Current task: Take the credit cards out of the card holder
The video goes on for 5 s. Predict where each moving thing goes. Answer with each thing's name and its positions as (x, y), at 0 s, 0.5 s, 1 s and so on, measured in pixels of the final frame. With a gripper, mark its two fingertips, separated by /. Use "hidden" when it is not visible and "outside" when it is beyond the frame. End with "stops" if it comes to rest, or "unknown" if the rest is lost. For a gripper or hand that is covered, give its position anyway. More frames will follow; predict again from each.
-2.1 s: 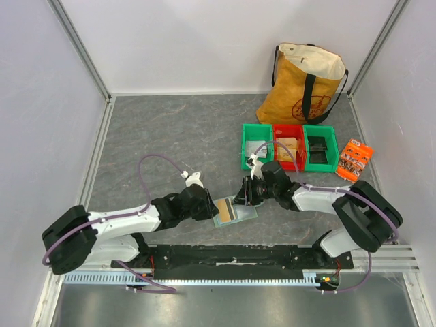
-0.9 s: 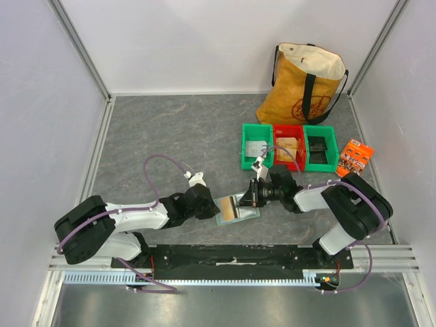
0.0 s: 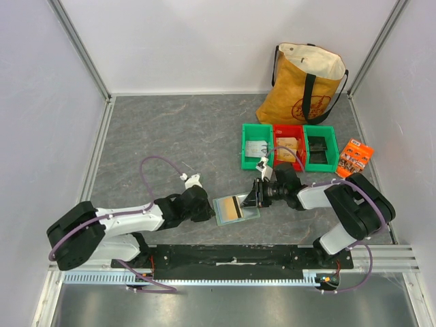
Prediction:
orange credit card: (233, 208) (233, 208) (233, 208) (236, 207) (246, 200) (250, 189) (252, 185) (253, 184) (250, 181) (231, 169) (223, 176)
robot's left gripper: (213, 213)/(214, 213) (226, 203)/(226, 203) (225, 208)/(225, 208) (226, 209)/(226, 209) (221, 208)/(224, 208) (223, 190)/(240, 201) (245, 190)/(257, 209) (257, 187)/(262, 196) (257, 186)/(257, 186) (225, 170)/(225, 170) (214, 174)/(214, 174)
robot's right gripper: (241, 206)/(243, 206) (240, 206)/(242, 206) (238, 207)/(239, 207) (242, 205)/(242, 205) (252, 199)/(252, 199) (255, 187)/(255, 187) (257, 184)/(257, 184) (258, 185)/(258, 185) (260, 175)/(263, 177) (260, 163)/(266, 163) (257, 172)/(261, 170)

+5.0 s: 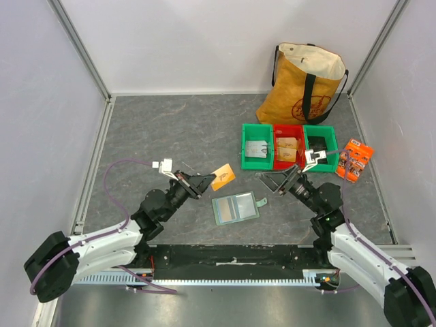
orange credit card: (222, 176) (229, 176) (231, 177) (240, 171) (261, 158) (285, 147) (287, 139) (286, 141) stops
robot's left gripper: (215, 174)/(215, 174) (220, 173)/(220, 173) (224, 174)/(224, 174) (221, 176)/(222, 175) (191, 162)/(205, 160) (160, 171)/(180, 168) (159, 172)/(177, 169) (161, 174)/(179, 171) (166, 176)/(183, 173) (184, 193)/(199, 191) (195, 211)/(208, 209)
robot's right gripper: (256, 173)/(260, 172) (246, 177)/(250, 176) (233, 181)/(235, 180) (235, 178)/(235, 178) (267, 156)/(267, 156) (295, 146)/(295, 146) (284, 137)/(284, 137) (285, 145)/(293, 150) (273, 148)/(286, 150) (230, 203)/(241, 197) (222, 216)/(233, 207)

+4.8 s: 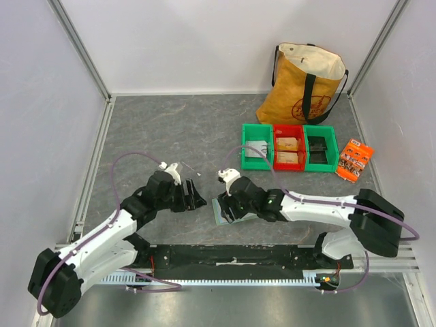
robot's left gripper: (191, 204)/(205, 202) (197, 212)/(209, 210) (199, 213)/(212, 211) (207, 206)/(217, 205) (213, 204)/(223, 201) (221, 205)/(228, 204) (239, 200)/(245, 199) (244, 207)/(250, 206) (224, 194)/(231, 193) (214, 207)/(218, 206) (216, 208)/(217, 208)
robot's right gripper: (223, 213)/(233, 205) (223, 218)/(233, 210) (228, 211)/(228, 211) (231, 210)/(231, 210) (227, 210)/(227, 210) (228, 209)/(230, 208) (247, 192)/(252, 191) (251, 189)/(256, 187) (234, 197)/(236, 197) (228, 210)/(230, 210) (231, 212)/(232, 212)

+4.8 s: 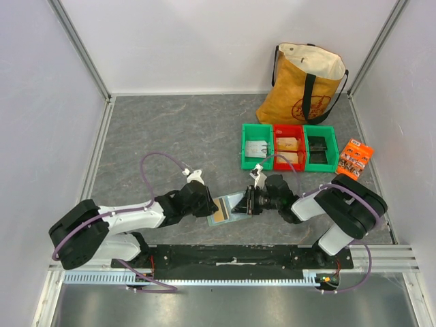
robot's left gripper: (215, 208)/(217, 208) (216, 208)/(218, 208) (209, 210)/(216, 209) (207, 215)/(213, 213) (210, 216)/(214, 215) (208, 216)/(212, 214) (212, 213)/(215, 212) (215, 213)/(215, 213) stops
robot's right gripper: (232, 211)/(233, 211) (227, 214)/(228, 214) (226, 214)/(227, 214) (225, 216)/(227, 216) (223, 216)/(224, 216) (223, 215)/(223, 215) (223, 218)/(223, 218) (227, 217)/(227, 217) (232, 216)/(232, 216) (230, 212)/(231, 213) (234, 212)/(234, 212)

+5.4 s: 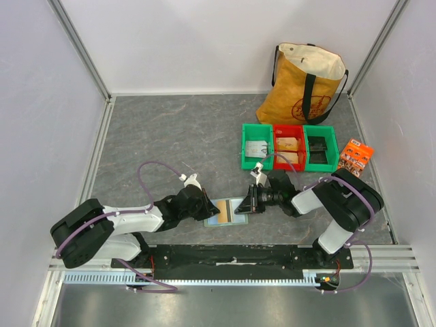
orange credit card: (224, 212) (224, 212) (224, 212) (224, 212) (224, 212) (225, 212) (227, 212) (232, 207) (243, 196) (248, 185) (249, 183)
robot's left gripper: (218, 211)/(218, 211) (218, 211)/(218, 211) (218, 211)/(218, 211) (217, 212)/(217, 212) (213, 214)/(215, 213) (214, 213)/(215, 213) (215, 213)/(216, 213) (215, 213)/(215, 213) (206, 213)/(211, 212) (198, 179)/(216, 187) (232, 185)/(242, 208)
robot's right gripper: (235, 212)/(236, 212) (231, 212)/(231, 212) (230, 211)/(231, 212) (230, 211)/(230, 211) (230, 211)/(230, 211) (235, 212)/(235, 212) (233, 212)/(234, 212) (234, 211)/(234, 211) (250, 203)/(250, 203) (253, 186)/(253, 186) (253, 182)/(253, 182)

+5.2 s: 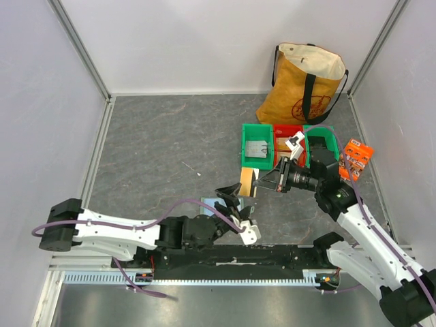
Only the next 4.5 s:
orange credit card: (249, 182) (253, 180) (245, 171) (240, 169) (245, 175) (252, 181) (261, 170) (287, 147) (290, 139) (287, 139)
robot's left gripper: (242, 184)/(250, 205) (252, 186)/(255, 194) (249, 180)/(249, 180) (226, 165)/(226, 165) (239, 179)/(239, 179) (248, 184)/(248, 184) (230, 172)/(237, 171) (168, 173)/(181, 165) (161, 179)/(177, 173) (160, 178)/(175, 172)
robot's right gripper: (254, 183)/(254, 183) (256, 182)/(256, 182) (258, 177)/(261, 177) (261, 171)/(265, 168) (258, 178)/(260, 176) (257, 178)/(257, 178) (263, 169)/(263, 169) (292, 142)/(292, 142) (295, 132)/(295, 132) (285, 135)/(288, 137)

